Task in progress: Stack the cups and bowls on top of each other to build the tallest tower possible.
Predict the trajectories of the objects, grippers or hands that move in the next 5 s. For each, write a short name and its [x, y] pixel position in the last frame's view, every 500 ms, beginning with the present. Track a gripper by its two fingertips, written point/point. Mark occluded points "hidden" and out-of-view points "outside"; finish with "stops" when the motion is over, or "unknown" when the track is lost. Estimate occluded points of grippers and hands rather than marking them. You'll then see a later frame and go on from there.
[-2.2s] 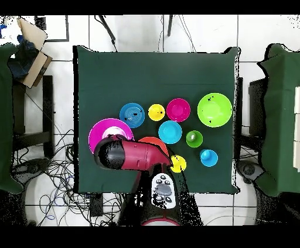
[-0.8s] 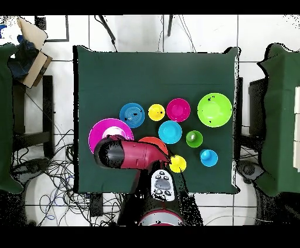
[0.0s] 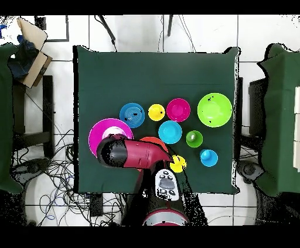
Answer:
large magenta bowl: [111, 140] [111, 140] [111, 140] [111, 140] [111, 140] [111, 141] [113, 142] [113, 141] [113, 143] [111, 146] [110, 147]
gripper: [120, 137]/[129, 140] [119, 137]/[128, 139] [119, 138]/[128, 140] [119, 138]/[128, 140] [122, 138]/[131, 140] [124, 139]/[132, 141] [127, 136]/[135, 138] [127, 136]/[135, 138] [127, 135]/[135, 137] [124, 131]/[133, 134] [123, 129]/[132, 131]

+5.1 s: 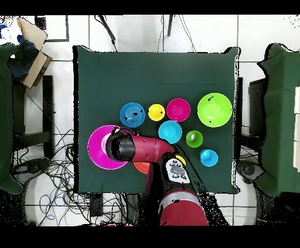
large magenta bowl: [110, 147] [110, 147] [110, 147] [110, 147] [110, 147] [109, 147] [106, 146] [104, 140] [108, 132] [117, 138] [115, 141]
gripper: [123, 129]/[132, 131] [123, 130]/[132, 132] [123, 133]/[131, 135] [123, 138]/[132, 140] [123, 138]/[132, 140] [123, 139]/[131, 140] [124, 139]/[126, 140] [123, 136]/[123, 136] [127, 135]/[127, 135] [137, 143]/[137, 143] [132, 148]/[132, 148]

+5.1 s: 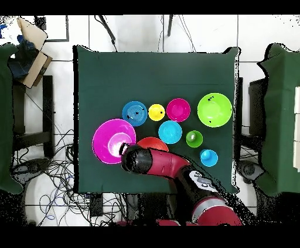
large magenta bowl: [114, 141] [108, 144] [102, 143] [99, 143] [100, 144] [109, 137] [111, 137] [111, 136] [109, 135] [112, 136] [114, 137]
gripper: [133, 147]/[133, 147] [128, 148]/[128, 148] [121, 147]/[121, 147] [116, 148]/[116, 148] [117, 147]/[117, 147] [125, 142]/[125, 142] [127, 142]/[130, 143] [124, 139]/[132, 141] [122, 136]/[131, 139] [122, 135]/[131, 138] [131, 136]/[139, 139]

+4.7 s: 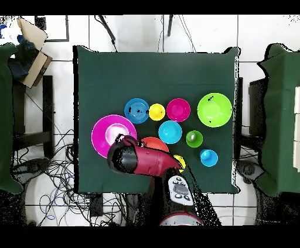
gripper: [128, 136]/[137, 139] [133, 133]/[141, 137] [135, 123]/[143, 127] [150, 125]/[159, 129] [156, 121]/[165, 125] [149, 113]/[158, 116] [144, 109]/[152, 112] [147, 111]/[155, 114] [146, 113]/[154, 115] [150, 111]/[151, 111] [150, 111]/[151, 111]

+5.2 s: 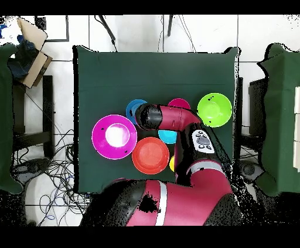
dark blue bowl: [138, 112] [137, 110] [134, 104] [126, 96] [114, 87] [107, 83] [104, 81] stops
yellow cup: hidden hidden hidden [145, 98] [134, 90] [126, 86] [123, 85] [123, 85] [123, 85] hidden hidden
gripper: [150, 111]/[151, 111] [149, 109]/[150, 109] [146, 103]/[146, 103] [138, 96]/[139, 96] [126, 88]/[127, 88] [117, 83]/[118, 83] [112, 82]/[120, 85] [111, 82]/[120, 85] [111, 82]/[120, 85] [114, 79]/[123, 82] [120, 77]/[120, 77]

